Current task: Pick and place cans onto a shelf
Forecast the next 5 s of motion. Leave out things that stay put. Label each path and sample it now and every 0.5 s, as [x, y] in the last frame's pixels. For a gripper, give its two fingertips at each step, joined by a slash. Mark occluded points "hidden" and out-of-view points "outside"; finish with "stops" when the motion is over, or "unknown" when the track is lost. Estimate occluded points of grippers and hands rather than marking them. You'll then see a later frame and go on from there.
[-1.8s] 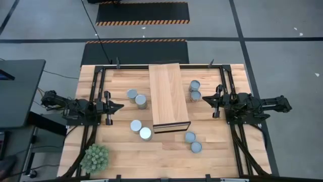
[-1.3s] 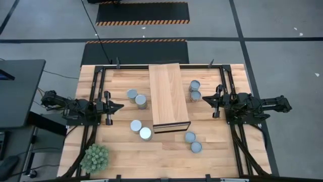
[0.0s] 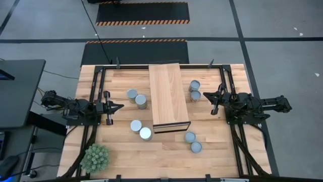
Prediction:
robot's left gripper: [124, 105]/[124, 105] [120, 98]/[120, 98] [114, 90]/[114, 90] [115, 91]/[115, 91] [116, 89]/[115, 90] [114, 86]/[114, 88] [116, 86]/[118, 90] stops
robot's right gripper: [203, 93]/[203, 93] [211, 86]/[211, 85] [221, 74]/[220, 74] [221, 74]/[220, 74] [212, 73]/[212, 73] [204, 77]/[204, 77] [195, 82]/[197, 81] [191, 85]/[198, 77] [192, 86]/[198, 77] [190, 87]/[195, 77] [192, 89]/[197, 79]

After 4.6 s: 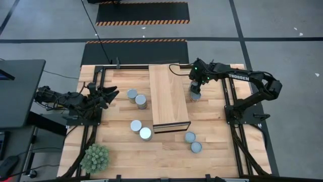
silver can with pale label: [194, 86] [194, 86] [194, 87] [195, 87] [194, 73] [182, 68] [175, 64] stops
robot's right gripper: [191, 89]/[196, 79] [191, 89]/[196, 79] [191, 91]/[194, 83] [194, 88]/[198, 81] [192, 72]/[197, 66] [179, 67]/[185, 61] [173, 65]/[179, 58] [172, 67]/[178, 60] [170, 67]/[177, 58] [169, 68]/[176, 59] [166, 60]/[172, 50]

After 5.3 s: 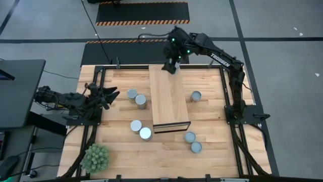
robot's left gripper: [117, 88]/[120, 92] [126, 101]/[129, 105] [126, 99]/[130, 103] [123, 92]/[129, 100] [124, 90]/[130, 98] [126, 86]/[132, 93] [125, 86]/[132, 93] [127, 82]/[134, 89] [127, 79]/[135, 85] stops
robot's right gripper: [162, 70]/[166, 60] [175, 76]/[178, 64] [185, 67]/[190, 56] [188, 75]/[193, 65] [194, 85]/[200, 76] [196, 93]/[202, 85] [196, 96]/[201, 89] [197, 95]/[200, 87] [197, 92]/[203, 83] [196, 94]/[201, 84] [193, 96]/[196, 86]

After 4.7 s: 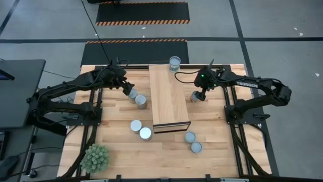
silver can with orange label: [195, 97] [195, 97] [195, 97] [195, 97] [193, 88] [184, 79] [177, 77] [174, 76] stops
robot's right gripper: [194, 95]/[198, 85] [192, 98]/[195, 88] [193, 101]/[195, 91] [193, 103]/[194, 95] [192, 94]/[193, 86] [182, 82]/[185, 74] [173, 81]/[176, 73] [170, 80]/[175, 71] [172, 80]/[177, 71] [176, 80]/[180, 70] [183, 82]/[187, 72]

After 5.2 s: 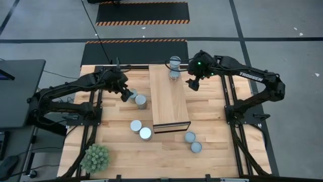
silver can with olive label: [133, 96] [133, 96] [133, 96] [133, 95] [133, 95] [133, 96] [132, 97] [132, 97] [133, 97] [133, 97] [138, 90]
robot's left gripper: [128, 86]/[133, 93] [130, 91]/[134, 100] [130, 87]/[133, 97] [131, 86]/[134, 95] [132, 88]/[134, 97] [129, 89]/[133, 97] [129, 88]/[131, 98] [125, 92]/[126, 101] [131, 91]/[132, 101] [134, 93]/[134, 103] [131, 90]/[133, 99]

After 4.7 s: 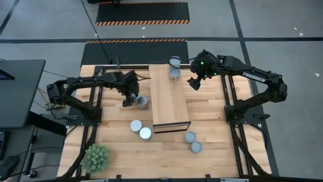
silver can with olive label: [133, 97] [141, 86] [148, 76] [155, 69] stops
robot's left gripper: [134, 92]/[134, 102] [129, 84]/[133, 92] [137, 66]/[144, 71] [150, 62]/[158, 67] [153, 65]/[160, 71] [156, 62]/[163, 70] [157, 58]/[163, 68] [155, 57]/[159, 67] [157, 67]/[157, 78] [158, 69]/[158, 73] [157, 69]/[157, 72]

